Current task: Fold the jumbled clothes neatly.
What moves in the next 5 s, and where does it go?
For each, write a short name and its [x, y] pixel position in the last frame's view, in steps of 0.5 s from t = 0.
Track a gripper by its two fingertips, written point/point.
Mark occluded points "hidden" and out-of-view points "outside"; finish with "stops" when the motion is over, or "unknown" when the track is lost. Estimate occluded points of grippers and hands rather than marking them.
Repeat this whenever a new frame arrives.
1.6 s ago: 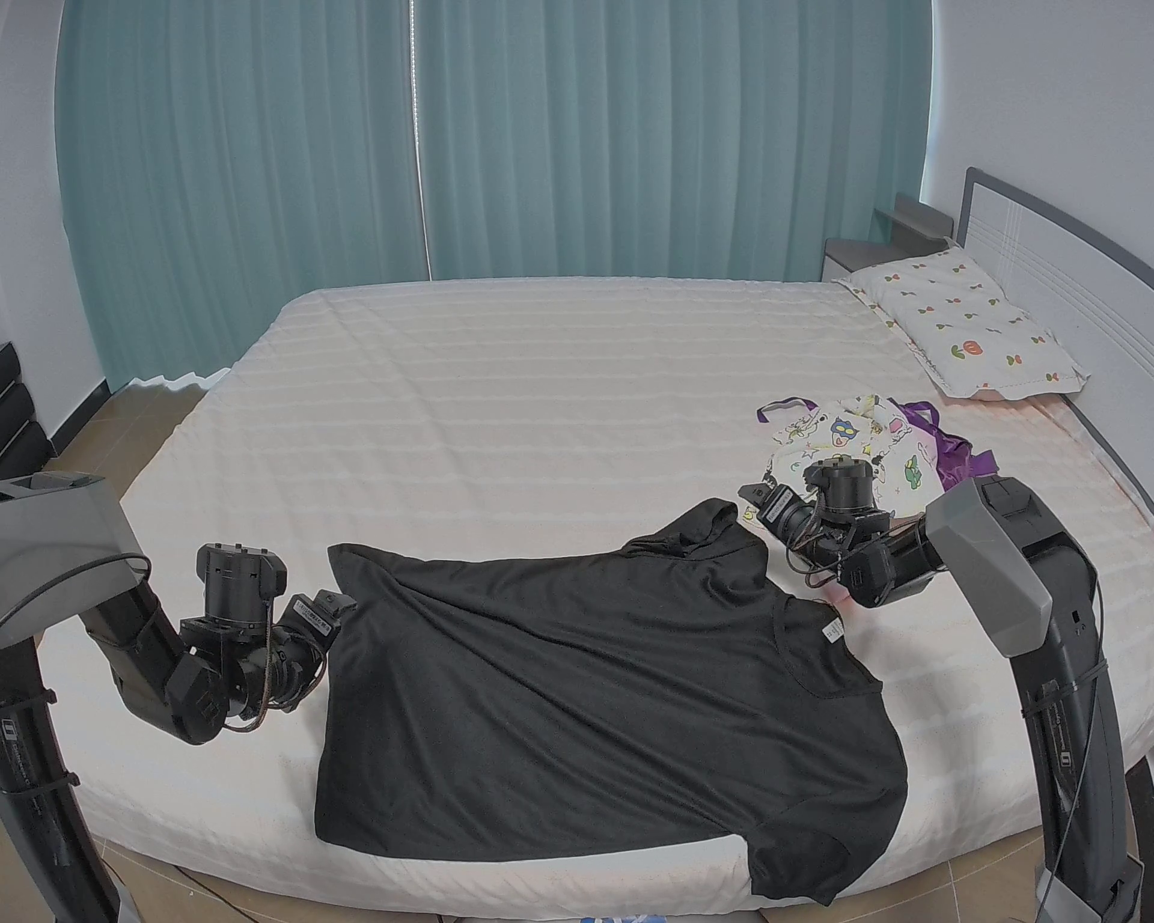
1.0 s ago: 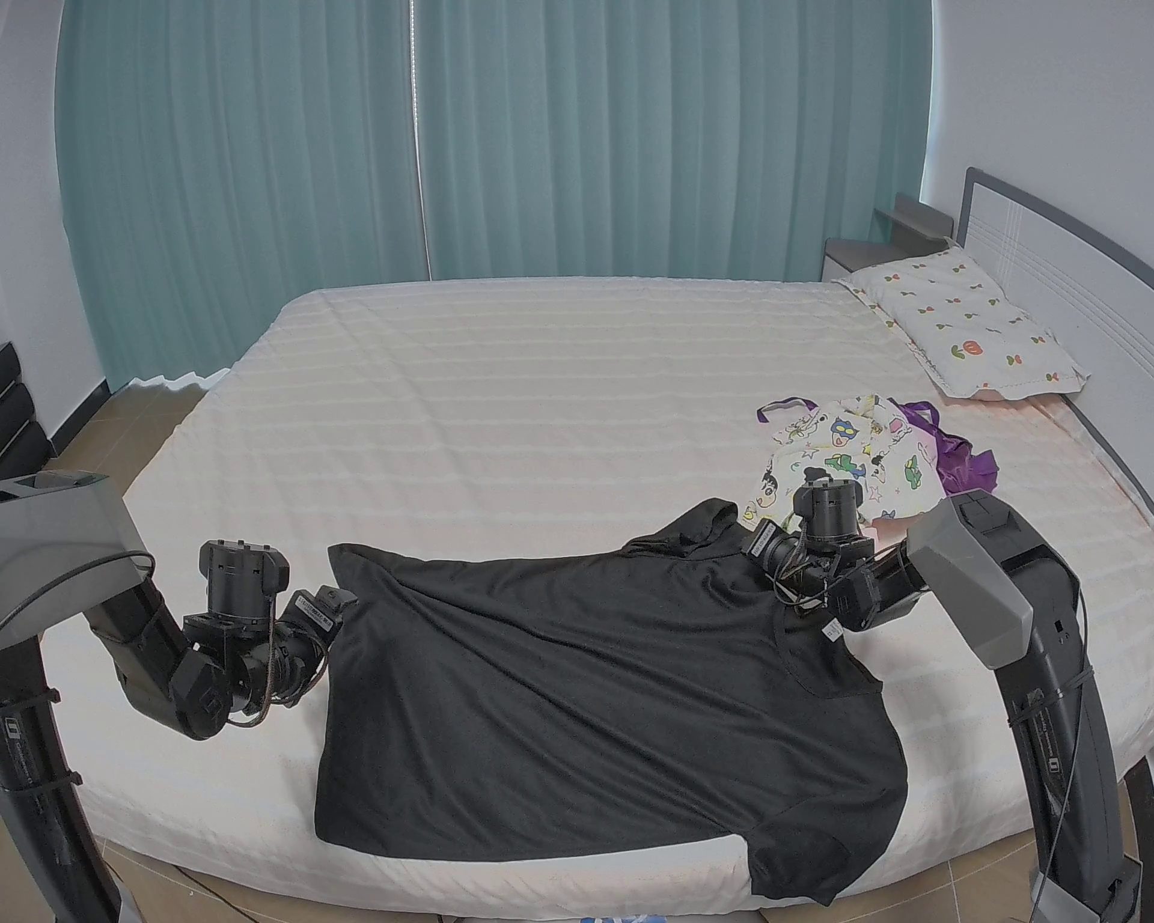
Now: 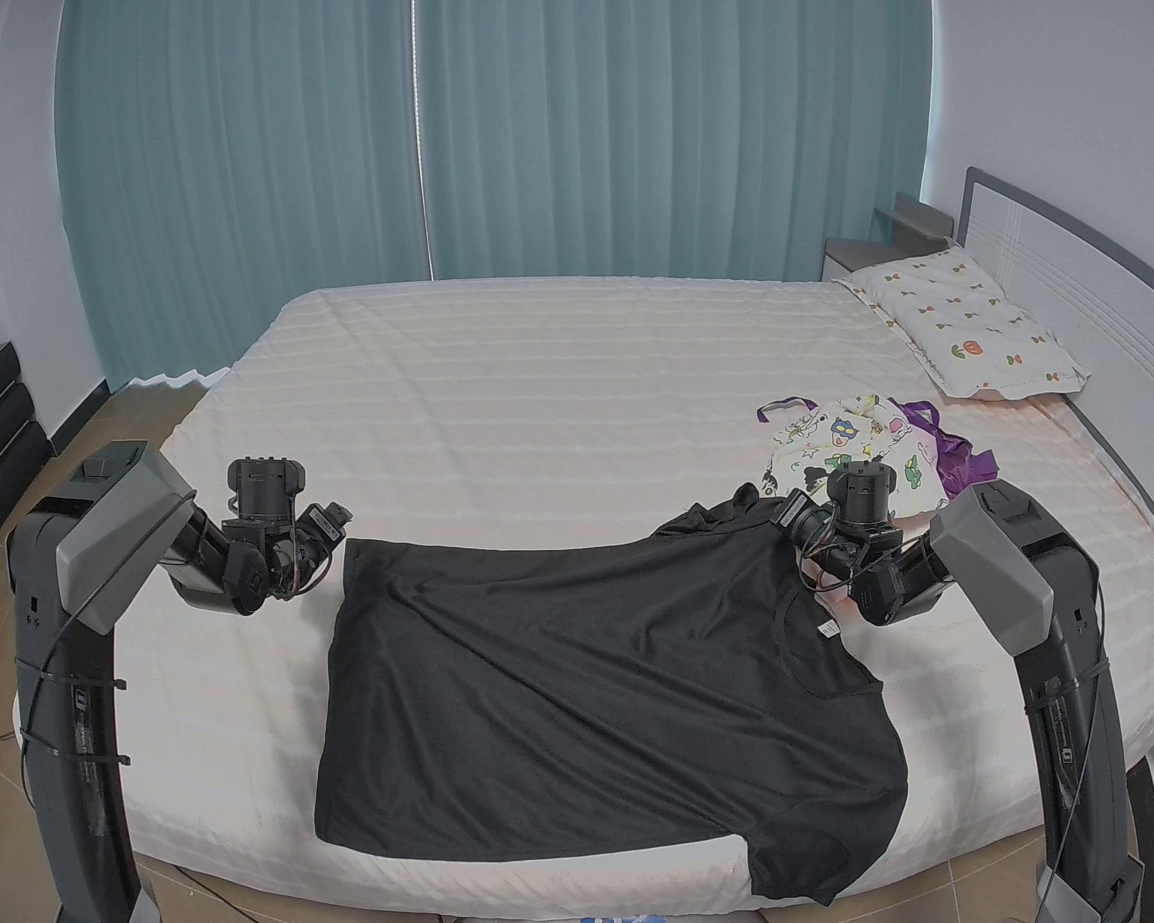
black T-shirt: [613, 692] [613, 692] [613, 692] [615, 687] [617, 681] [615, 686] [615, 687] [615, 677] [615, 652] [615, 638] [615, 638]
robot's left gripper: [305, 570]/[351, 518] [334, 570]/[382, 521] [349, 570]/[385, 537] [351, 539]/[354, 536] [345, 528]/[348, 525] [327, 556]/[371, 512] [302, 577]/[352, 527] [298, 674]/[353, 622] [306, 747]/[359, 692] [326, 774]/[379, 722] [346, 758]/[360, 747]
robot's right gripper: [783, 506]/[786, 508] [791, 505]/[793, 507] [786, 510]/[788, 512] [793, 479]/[795, 481] [796, 472]/[798, 475] [769, 479]/[812, 518] [791, 491]/[838, 529] [831, 567]/[880, 610] [867, 613]/[905, 669] [864, 630]/[901, 687] [862, 632]/[899, 688]

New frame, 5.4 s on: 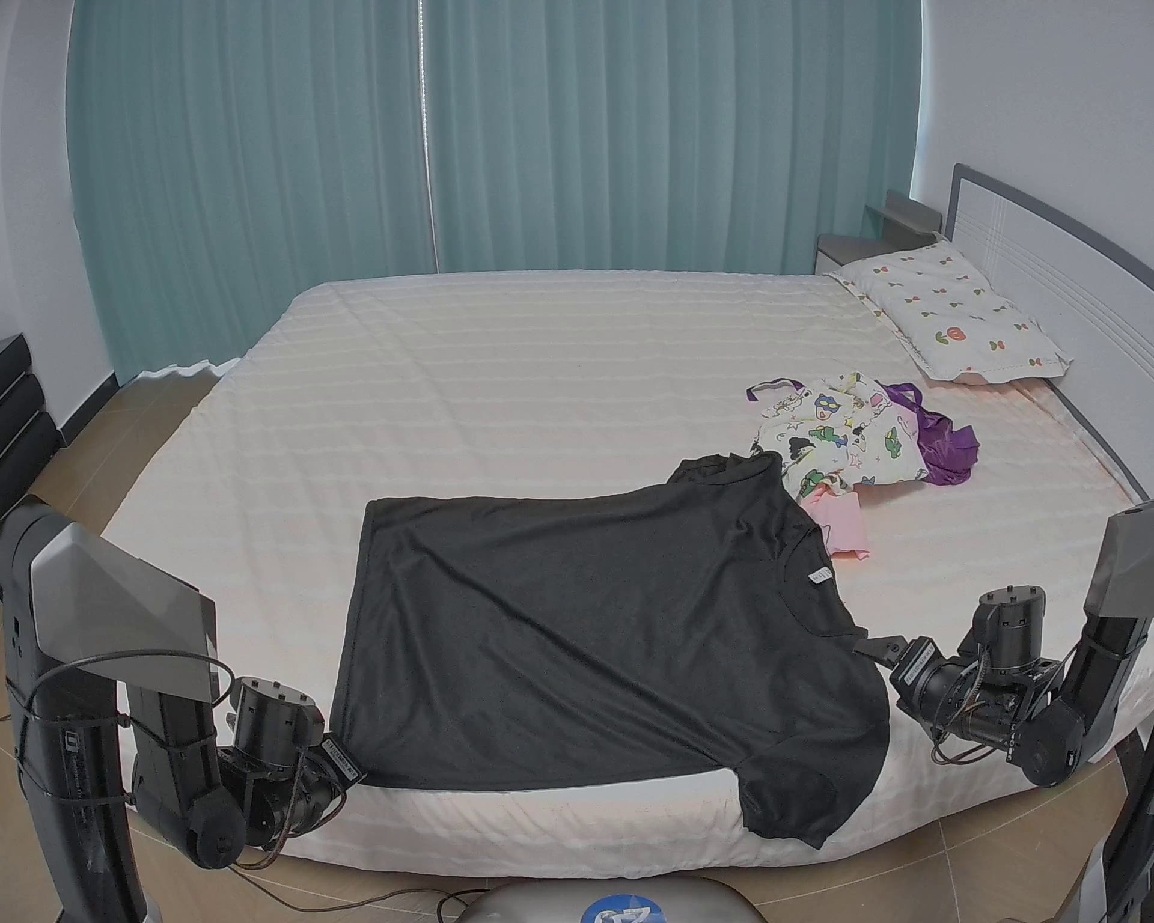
robot's left gripper: [339, 768]/[343, 765] [311, 764]/[314, 762] [317, 764]/[321, 761] [319, 763]/[323, 760] [331, 762]/[334, 759] [342, 759]/[345, 756] [341, 757]/[344, 754] [340, 756]/[342, 753] [337, 754]/[340, 751] [336, 752]/[339, 749] [325, 744]/[328, 741]
robot's right gripper: [861, 646]/[901, 699] [855, 680]/[902, 719] [836, 679]/[885, 716] [861, 697]/[863, 699] [870, 649]/[873, 650] [852, 612]/[873, 626] [849, 661]/[899, 694] [816, 756]/[872, 782] [805, 740]/[861, 769] [840, 762]/[843, 764] [895, 790]/[898, 791]

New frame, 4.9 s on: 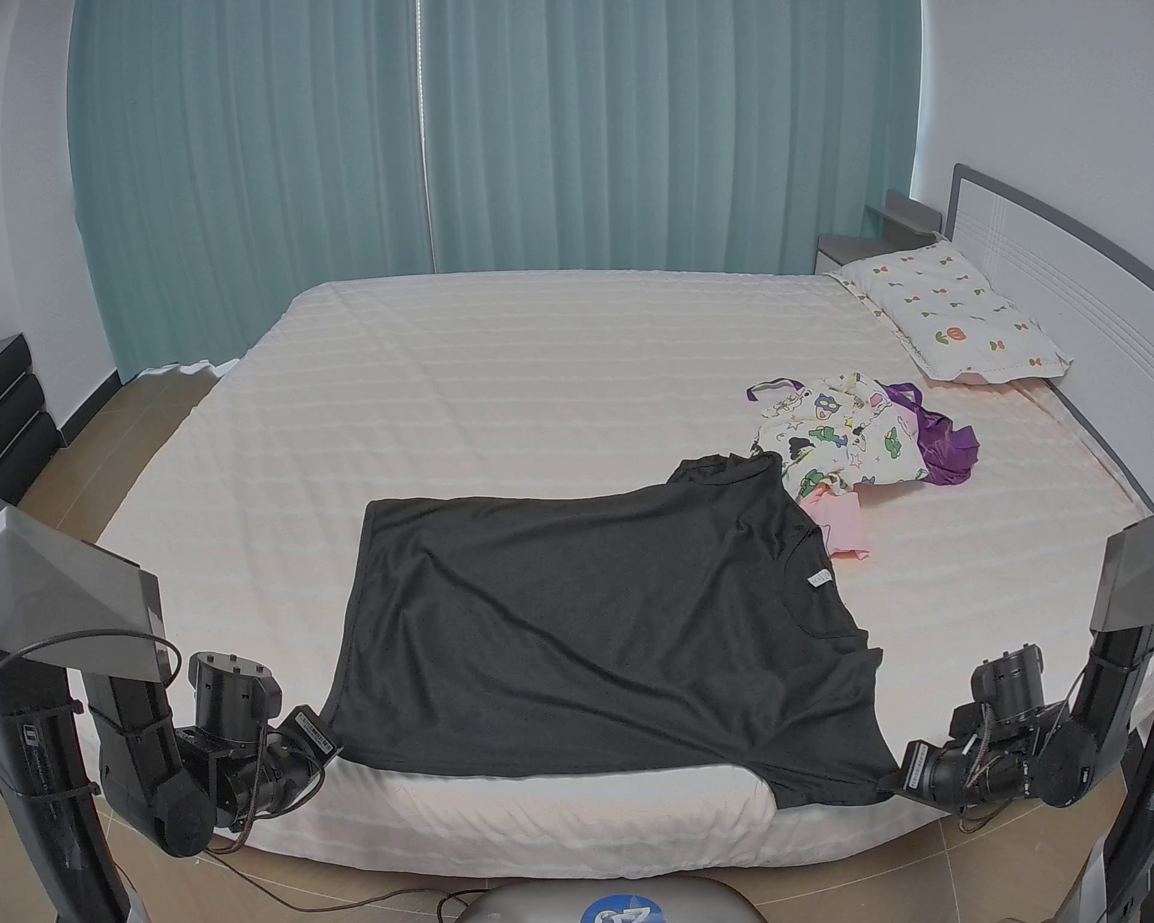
black T-shirt: [609, 631] [609, 641] [607, 653] [605, 669] [604, 678] [604, 662] [601, 648] [600, 642] stops
robot's left gripper: [328, 743]/[331, 739] [314, 766]/[318, 764] [305, 794]/[309, 792] [300, 822]/[304, 821] [295, 837]/[300, 837] [302, 746]/[306, 744] [291, 717]/[295, 715] [299, 699]/[303, 697] [317, 673]/[320, 670] [328, 669]/[331, 666] [332, 669]/[335, 666]
robot's right gripper: [885, 782]/[888, 784] [903, 798]/[906, 799] [903, 802]/[906, 804] [913, 816]/[916, 816] [928, 813]/[932, 814] [910, 703]/[913, 704] [911, 639]/[914, 641] [900, 627]/[903, 629] [859, 603]/[862, 604] [837, 604]/[840, 606] [831, 595]/[833, 597]

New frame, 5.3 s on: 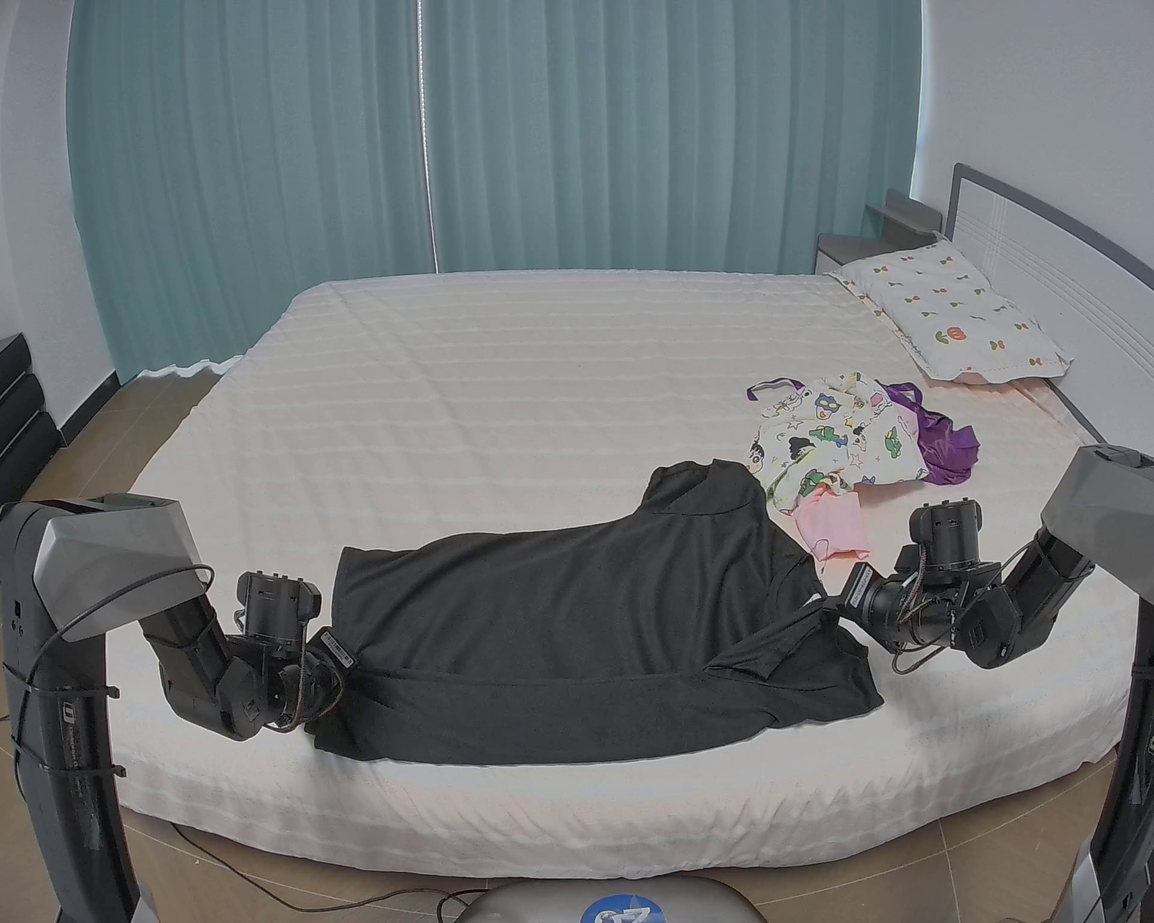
black T-shirt: [599, 636] [599, 638] [599, 638] [599, 638] [599, 641] [599, 649] [599, 660] stops
robot's left gripper: [324, 681]/[350, 654] [286, 698]/[333, 642] [290, 700]/[336, 642] [293, 710]/[340, 653] [291, 699]/[336, 639] stops
robot's right gripper: [829, 602]/[832, 604] [831, 611]/[834, 614] [852, 649]/[855, 652] [825, 655]/[883, 697] [822, 633]/[878, 676] [832, 644]/[886, 687] [820, 641]/[872, 684] [805, 647]/[857, 689] [801, 653]/[844, 687] [839, 662]/[841, 665] [846, 629]/[849, 632]

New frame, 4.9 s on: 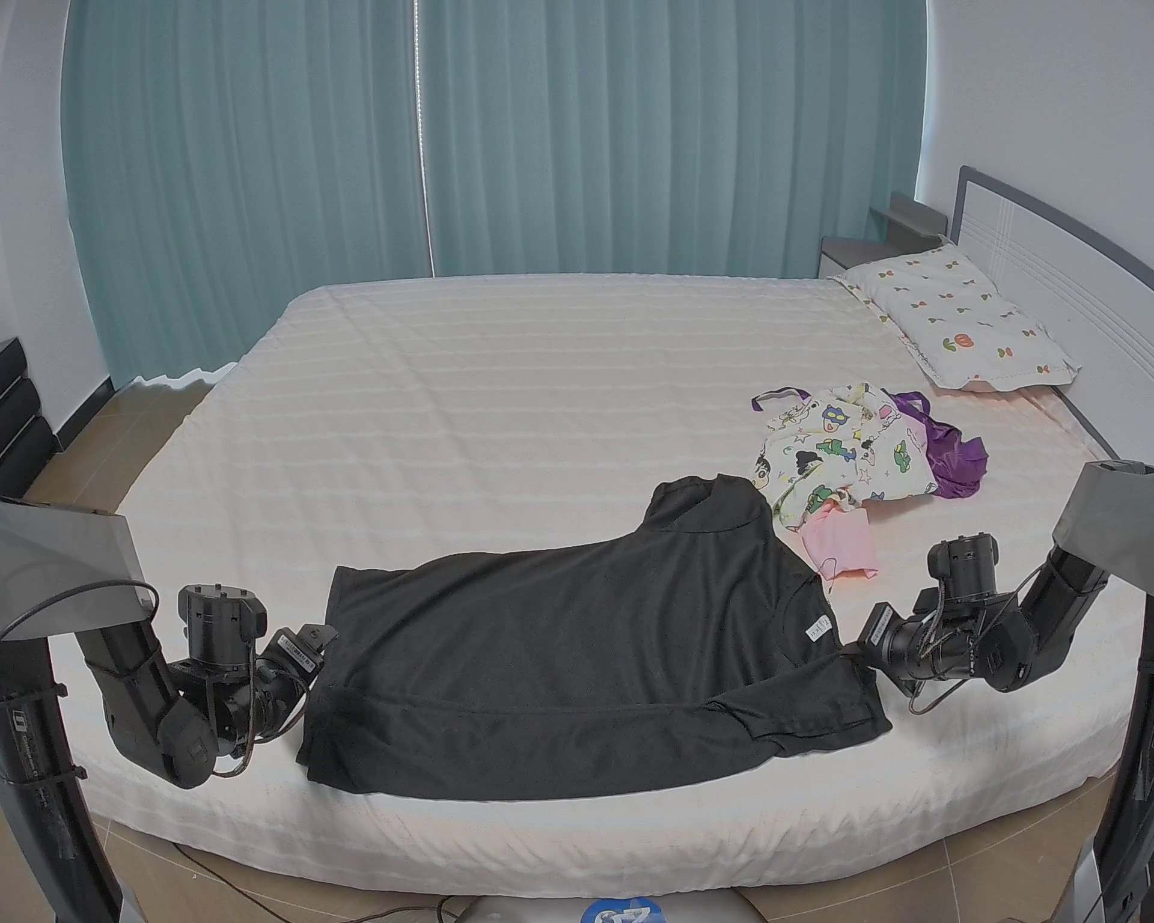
robot's right gripper: [846, 643]/[848, 645] [842, 626]/[849, 635] [819, 612]/[856, 674] [800, 644]/[835, 710] [789, 641]/[825, 705] [785, 653]/[823, 716] [802, 682]/[812, 699] [814, 691]/[817, 694] [819, 685]/[822, 688] [821, 709]/[828, 715] [802, 678]/[860, 726]

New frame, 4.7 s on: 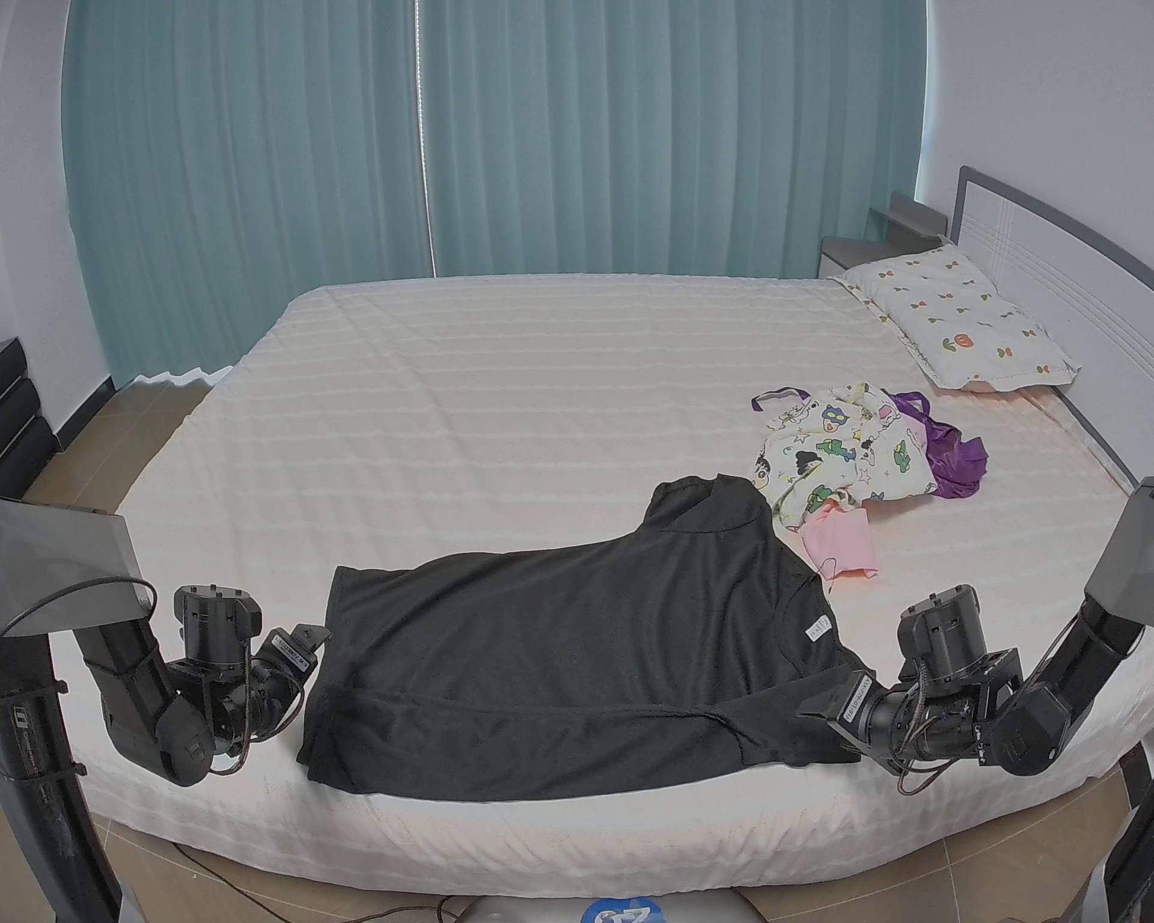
robot's left gripper: [285, 696]/[327, 634] [285, 695]/[326, 633] [285, 695]/[326, 633] [285, 694]/[326, 632] [285, 695]/[326, 633] [293, 681]/[341, 628] [320, 677]/[378, 638] [321, 690]/[383, 657] [342, 690]/[360, 680] [332, 687]/[335, 685] [325, 680]/[329, 678]
robot's right gripper: [800, 702]/[848, 740] [808, 659]/[861, 708] [804, 640]/[857, 684] [819, 659]/[832, 671] [843, 658]/[846, 660] [827, 626]/[876, 670] [823, 638]/[878, 666] [822, 644]/[877, 670] [820, 642]/[876, 668] [813, 640]/[868, 661] [799, 650]/[854, 664]

